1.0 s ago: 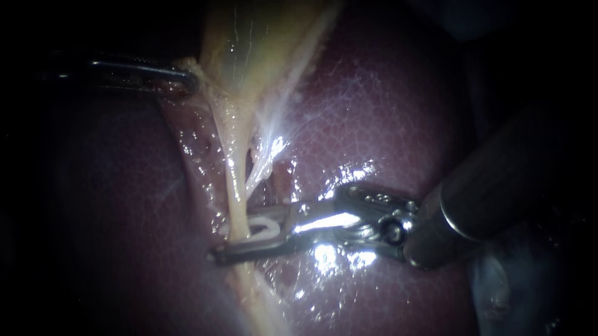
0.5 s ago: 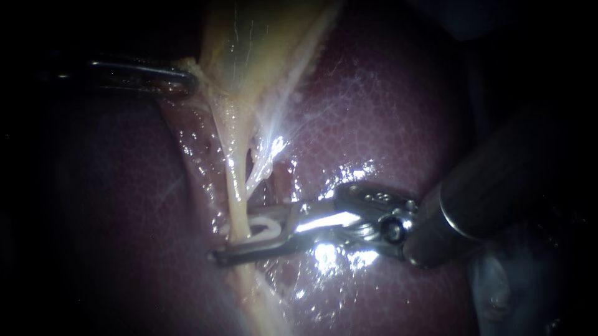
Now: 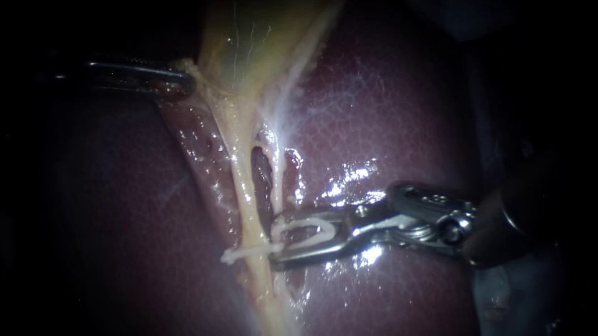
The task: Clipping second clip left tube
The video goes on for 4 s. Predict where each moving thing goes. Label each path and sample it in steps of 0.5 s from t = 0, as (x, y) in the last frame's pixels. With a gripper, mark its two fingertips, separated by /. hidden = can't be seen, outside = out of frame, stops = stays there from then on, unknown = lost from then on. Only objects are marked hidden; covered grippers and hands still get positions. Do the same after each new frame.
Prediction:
white surgical clip: (305, 235) (314, 231) (303, 223) (289, 226) (273, 230) (253, 241) (253, 231) (253, 238) (250, 237)
right gripper: (275, 221)/(272, 261) (283, 217)/(278, 261) (274, 206)/(267, 250) (263, 209)/(254, 250) (247, 215)/(238, 256) (224, 227)/(220, 267) (220, 217)/(222, 256) (217, 227)/(226, 265) (212, 235)/(220, 258)

